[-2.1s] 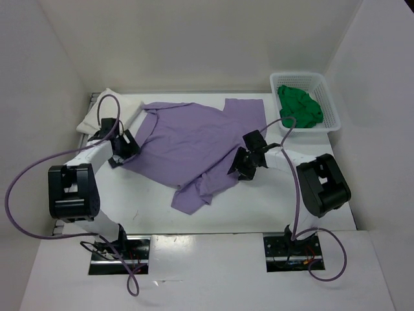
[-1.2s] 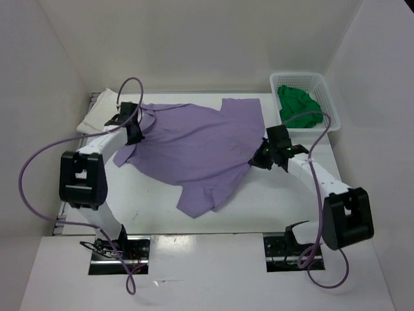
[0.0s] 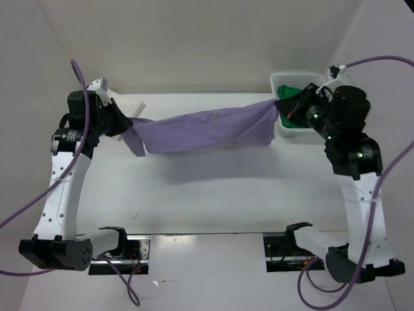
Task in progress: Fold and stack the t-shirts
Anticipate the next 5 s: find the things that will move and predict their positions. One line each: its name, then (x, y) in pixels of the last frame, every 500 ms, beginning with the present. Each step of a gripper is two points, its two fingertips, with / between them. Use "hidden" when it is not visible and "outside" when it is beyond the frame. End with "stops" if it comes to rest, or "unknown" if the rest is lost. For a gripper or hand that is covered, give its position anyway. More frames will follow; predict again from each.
purple t-shirt: (204, 130) (225, 152) (227, 157) (228, 158) (228, 158) (221, 158) (212, 158) stops
robot's left gripper: (132, 122)/(132, 122) (147, 145)/(149, 144) (127, 144)/(145, 136) (146, 167)/(154, 167) (139, 172)/(152, 174) (150, 168)/(151, 168) (122, 154)/(122, 154) (104, 166)/(114, 160) (108, 168)/(116, 163) (113, 170)/(119, 164) (112, 167)/(117, 161)
robot's right gripper: (277, 101)/(277, 101) (266, 133)/(266, 133) (265, 117)/(265, 117) (253, 125)/(262, 132) (253, 137)/(261, 143) (250, 137)/(257, 143) (251, 139)/(256, 143) (248, 151)/(252, 153) (245, 153)/(248, 155) (245, 156)/(248, 158) (246, 157)/(250, 160)

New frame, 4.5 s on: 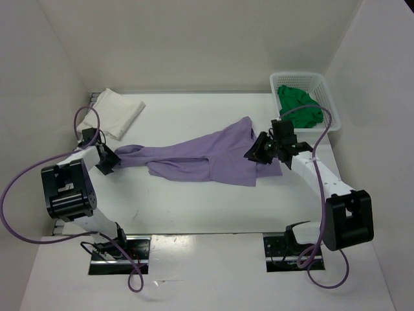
purple t-shirt: (209, 157) (209, 157) (209, 157) (209, 157) (209, 157) (211, 157) (214, 150) (214, 136) (197, 146) (197, 127) (197, 107)
robot's left gripper: (113, 170)/(119, 164) (112, 167)/(117, 161) (114, 163)/(115, 163) (113, 165)/(113, 165) (115, 163)/(115, 163) (120, 162)/(120, 162) (136, 135)/(136, 135) (95, 66)/(95, 66) (120, 95)/(120, 95) (92, 46)/(92, 46) (102, 85)/(102, 85)
robot's right gripper: (245, 156)/(248, 158) (246, 157)/(250, 160) (248, 162)/(252, 164) (251, 183)/(253, 185) (255, 183)/(260, 187) (254, 183)/(254, 183) (256, 130)/(256, 130) (322, 50)/(322, 50) (251, 63)/(251, 63) (273, 14)/(273, 14) (272, 71)/(272, 71)

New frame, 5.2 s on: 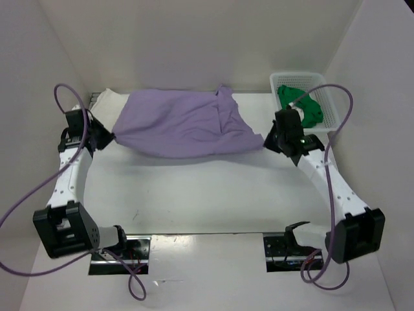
purple t-shirt: (186, 124) (186, 141) (185, 139) (198, 130) (208, 127) (196, 120) (187, 69) (191, 100) (197, 136) (197, 143) (196, 139)
robot's left gripper: (114, 135)/(114, 135) (112, 161)/(112, 161) (116, 151)/(116, 151) (81, 53)/(81, 53) (86, 57)/(86, 57) (119, 88)/(119, 88) (83, 38)/(83, 38) (105, 115)/(105, 115) (115, 161)/(115, 161) (120, 160)/(120, 160) (121, 159)/(121, 159)
robot's right gripper: (267, 142)/(267, 142) (270, 169)/(270, 169) (259, 138)/(259, 138) (363, 36)/(363, 36) (313, 17)/(313, 17) (254, 52)/(254, 52) outside (282, 126)/(282, 126) (278, 174)/(278, 174) (270, 162)/(270, 162) (265, 128)/(265, 128)

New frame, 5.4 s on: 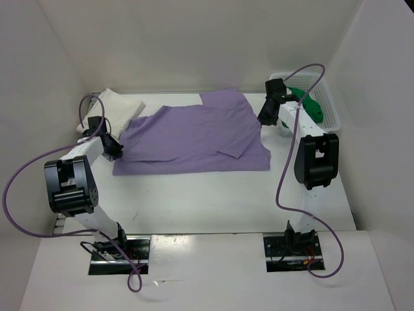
purple t-shirt: (195, 137) (195, 136) (195, 135) (195, 135) (197, 139) (203, 148) (207, 155) stops
robot's left gripper: (121, 155)/(121, 155) (109, 159)/(112, 155) (115, 173)/(120, 165) (120, 174)/(122, 170) (121, 171)/(121, 171) (128, 184)/(128, 184) (124, 196)/(133, 177) (140, 165)/(146, 160) (176, 173)/(182, 171) (164, 172)/(170, 169) (161, 182)/(167, 179)
robot's right gripper: (263, 123)/(263, 123) (262, 121)/(264, 122) (269, 148)/(271, 149) (264, 163)/(271, 168) (272, 166)/(272, 166) (284, 173)/(284, 173) (285, 172)/(293, 180) (269, 167)/(269, 167) (256, 169)/(260, 172) (254, 171)/(258, 174) (252, 174)/(255, 176)

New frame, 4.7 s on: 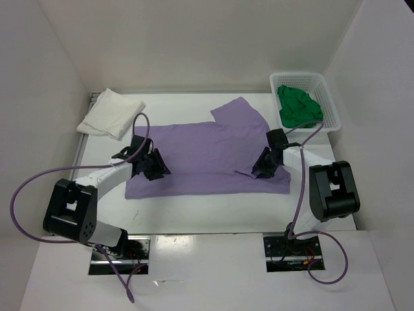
purple t-shirt: (207, 155) (207, 155) (207, 155) (207, 156) (206, 160) (205, 163) stops
robot's left gripper: (163, 176)/(170, 172) (161, 181)/(167, 178) (159, 178)/(165, 175) (175, 178)/(181, 176) (181, 189)/(186, 186) (173, 200)/(179, 198) (180, 182)/(185, 178) (177, 172)/(183, 166) (137, 130)/(144, 125) (122, 143)/(130, 137) (124, 136)/(130, 132)
robot's right gripper: (253, 172)/(258, 176) (252, 173)/(252, 173) (233, 145)/(236, 147) (237, 164)/(237, 164) (230, 185)/(230, 185) (231, 194)/(231, 194) (211, 176)/(212, 177) (205, 157)/(206, 158) (210, 126)/(211, 126) (224, 122)/(225, 122) (219, 125)/(221, 125)

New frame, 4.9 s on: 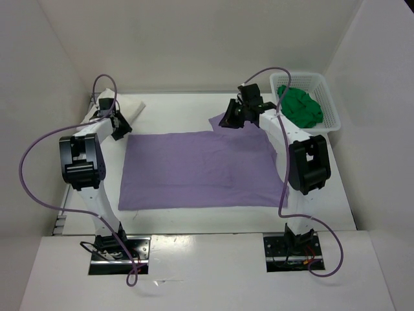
purple t-shirt: (204, 166) (204, 166) (204, 166) (204, 166) (204, 166) (204, 166) (203, 167) (202, 170) (203, 178) stops
robot's left gripper: (123, 136)/(130, 131) (128, 135)/(133, 132) (131, 134)/(131, 134) (127, 133)/(127, 133) (126, 131)/(126, 131) (126, 131)/(126, 131) (124, 131)/(124, 131) (122, 137)/(122, 137) (118, 147)/(118, 147) (115, 157)/(116, 156) (136, 148)/(138, 147)
robot's right gripper: (220, 125)/(221, 125) (219, 127)/(220, 127) (222, 115)/(225, 116) (235, 100)/(242, 103) (238, 106)/(246, 108) (240, 106)/(240, 106) (252, 98)/(252, 98) (269, 130)/(269, 130) (277, 154)/(277, 154) (280, 167)/(282, 168) (261, 161)/(261, 161)

